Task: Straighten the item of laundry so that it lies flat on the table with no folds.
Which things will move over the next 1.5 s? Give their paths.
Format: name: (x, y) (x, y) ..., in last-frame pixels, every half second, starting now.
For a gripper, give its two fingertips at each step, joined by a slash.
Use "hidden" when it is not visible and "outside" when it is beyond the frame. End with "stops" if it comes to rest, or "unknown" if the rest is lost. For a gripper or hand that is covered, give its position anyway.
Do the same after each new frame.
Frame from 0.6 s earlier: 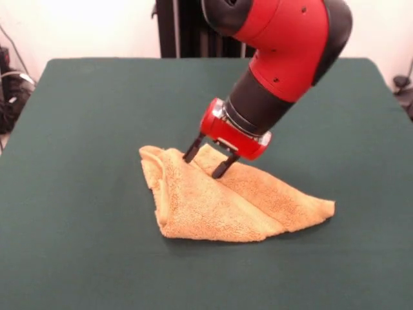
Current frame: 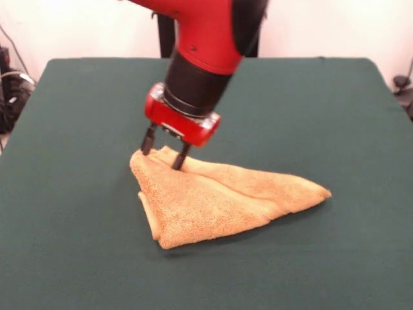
robot gripper: (145, 153)/(176, 169) (147, 145)/(176, 163) (165, 158)/(194, 176) (174, 172)/(203, 191)

